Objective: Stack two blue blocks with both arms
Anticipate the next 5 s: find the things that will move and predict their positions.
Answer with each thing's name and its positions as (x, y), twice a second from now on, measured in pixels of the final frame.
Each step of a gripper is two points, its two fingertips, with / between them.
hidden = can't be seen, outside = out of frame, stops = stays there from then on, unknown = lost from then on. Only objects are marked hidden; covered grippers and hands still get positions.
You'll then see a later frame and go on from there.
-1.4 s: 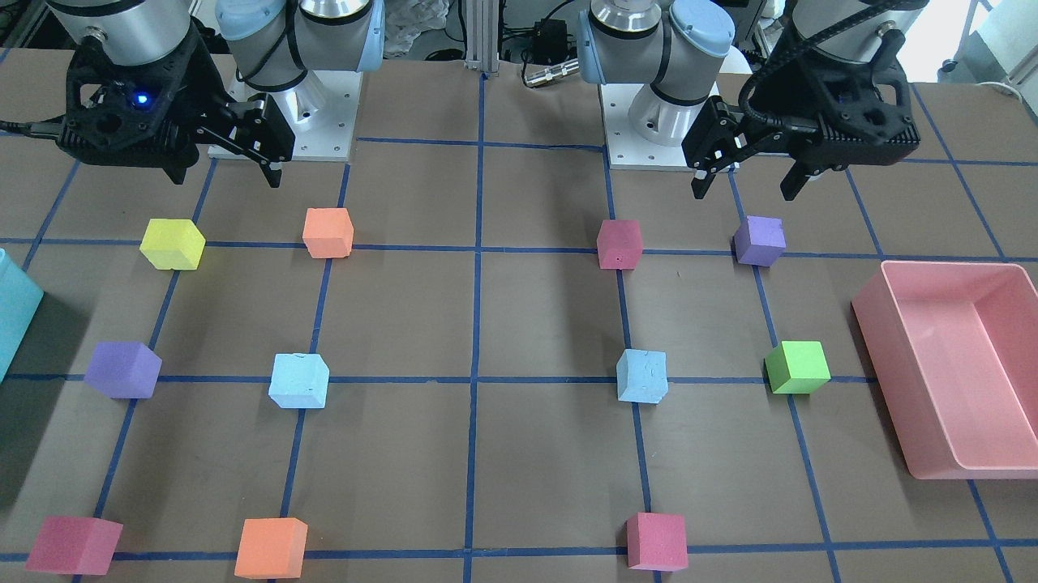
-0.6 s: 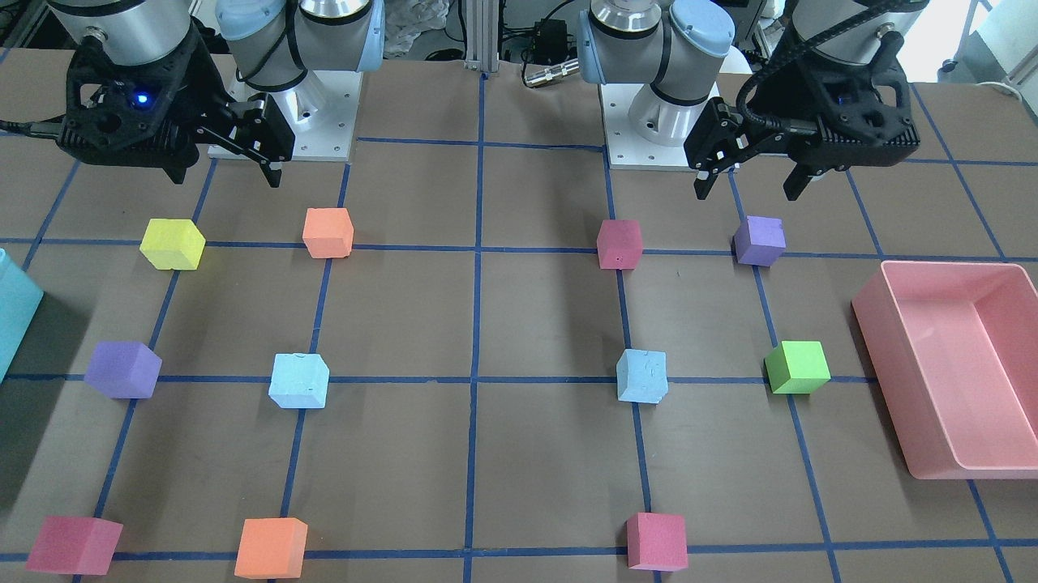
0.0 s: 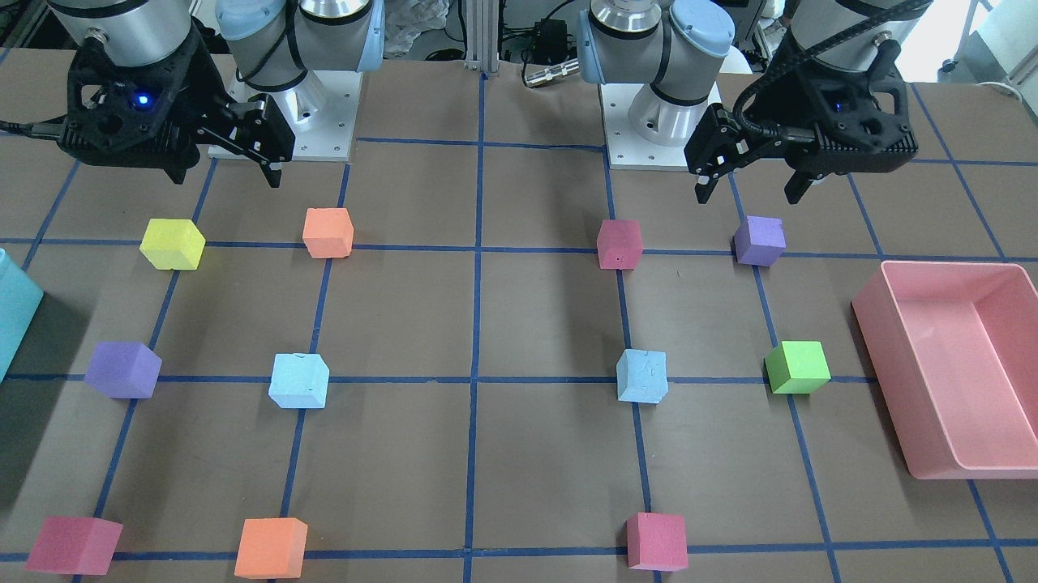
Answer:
light blue block: (298, 381) (298, 381) (298, 381) (298, 381) (298, 381) (298, 381) (298, 381) (298, 381) (298, 381) (327, 410) (375, 458)
robot's right gripper: (275, 183)/(187, 179) (275, 190)/(187, 186) (288, 257)/(208, 254) (303, 339)/(231, 337) (314, 355)/(247, 352) (321, 362)/(258, 359) (326, 366)/(263, 363) (328, 374)/(266, 370) (324, 381)/(272, 378) (312, 389)/(276, 387) (361, 436)/(321, 433)

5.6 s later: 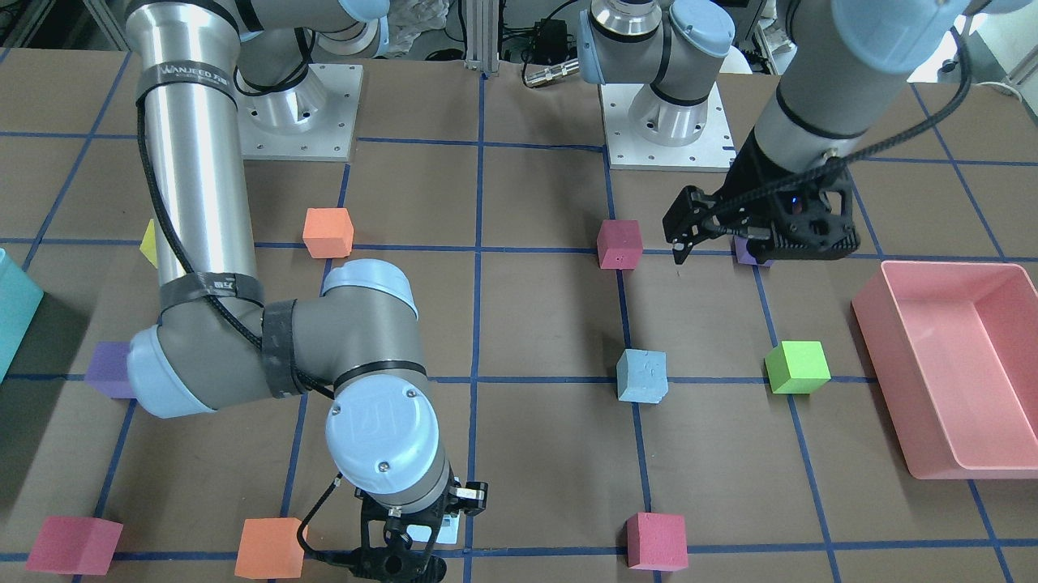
light blue block: (433, 517) (445, 517) (458, 517) stops
light blue block: (642, 376) (642, 376) (642, 376) (642, 376) (642, 376) (640, 381) (637, 401) (615, 440) (548, 473) (480, 506) (463, 512)
robot's left gripper: (752, 260)/(679, 260) (722, 333)/(657, 334) (697, 371)/(637, 371) (673, 384)/(614, 382) (667, 374)/(610, 371) (663, 379)/(615, 378) (659, 401)/(625, 401) (638, 453)/(599, 452) (571, 516)/(528, 516) (521, 520)/(478, 521) (497, 514)/(456, 516)
robot's right gripper: (451, 507)/(411, 503) (474, 511)/(436, 507) (480, 510)/(443, 506) (482, 516)/(445, 513) (489, 518)/(439, 515) (490, 507)/(420, 502) (416, 453)/(337, 443) (319, 347)/(234, 338) (308, 268)/(229, 258) (306, 235)/(227, 233) (311, 228)/(229, 228)

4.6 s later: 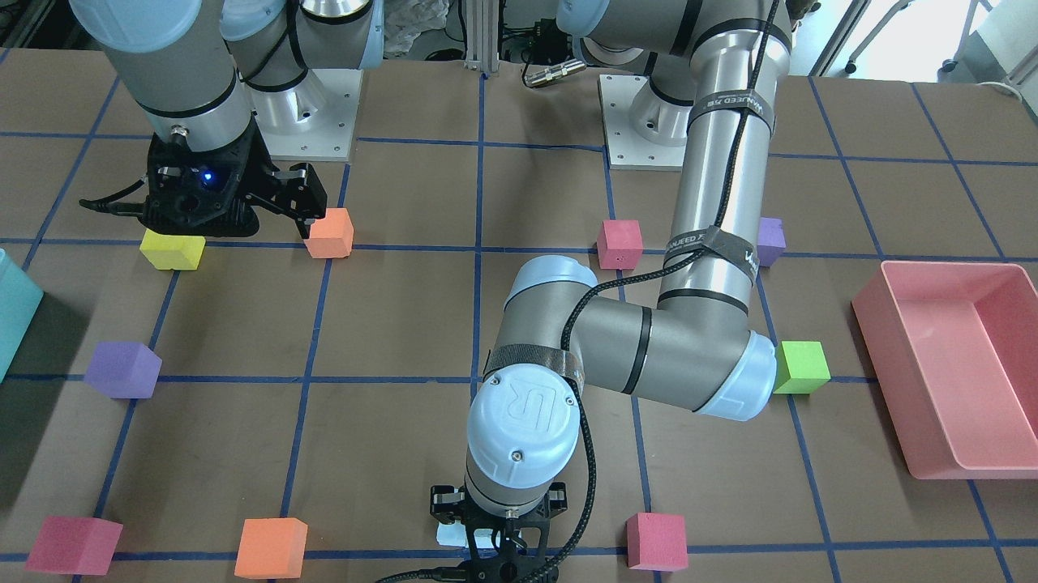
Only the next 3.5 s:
robot's left gripper: (514, 519)/(472, 521) (493, 512)/(452, 514) (486, 512)/(445, 514) (497, 510)/(423, 512) (597, 471)/(514, 466) (771, 281)/(680, 276) (763, 165)/(678, 158) (770, 200)/(687, 196)
robot's right gripper: (305, 233)/(224, 231) (311, 228)/(229, 228) (295, 226)/(213, 224) (274, 221)/(192, 220) (269, 214)/(188, 208) (268, 205)/(187, 197) stops

